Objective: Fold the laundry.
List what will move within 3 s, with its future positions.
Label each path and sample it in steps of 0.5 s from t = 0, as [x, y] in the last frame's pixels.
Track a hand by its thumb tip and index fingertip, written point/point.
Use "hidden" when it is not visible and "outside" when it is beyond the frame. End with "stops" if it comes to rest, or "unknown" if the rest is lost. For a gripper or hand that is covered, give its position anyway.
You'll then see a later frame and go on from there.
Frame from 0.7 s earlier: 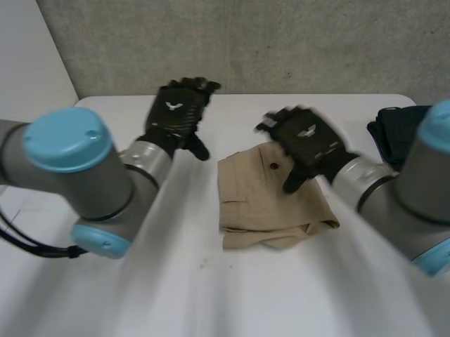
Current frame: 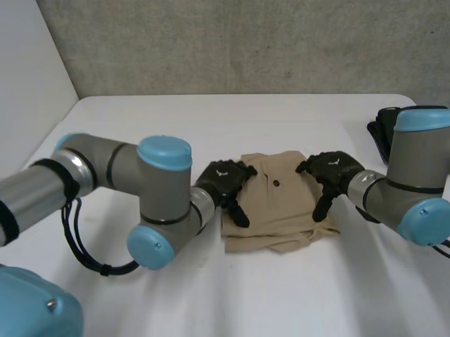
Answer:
folded tan shorts: [276, 202] [274, 202] [272, 199] [289, 180] [349, 137] [415, 102] [418, 125]
left black-gloved robot hand: [245, 224]/[255, 172] [231, 205]/[258, 139] [222, 195]/[259, 120] [221, 196]/[258, 121] [218, 192]/[251, 117] [213, 187]/[242, 113] [213, 189]/[241, 116]
right black-gloved robot hand: [317, 218]/[297, 170] [309, 239]/[285, 183] [302, 238]/[278, 187] [319, 198]/[302, 164] [381, 144]/[370, 115] [444, 94]/[439, 69] outside

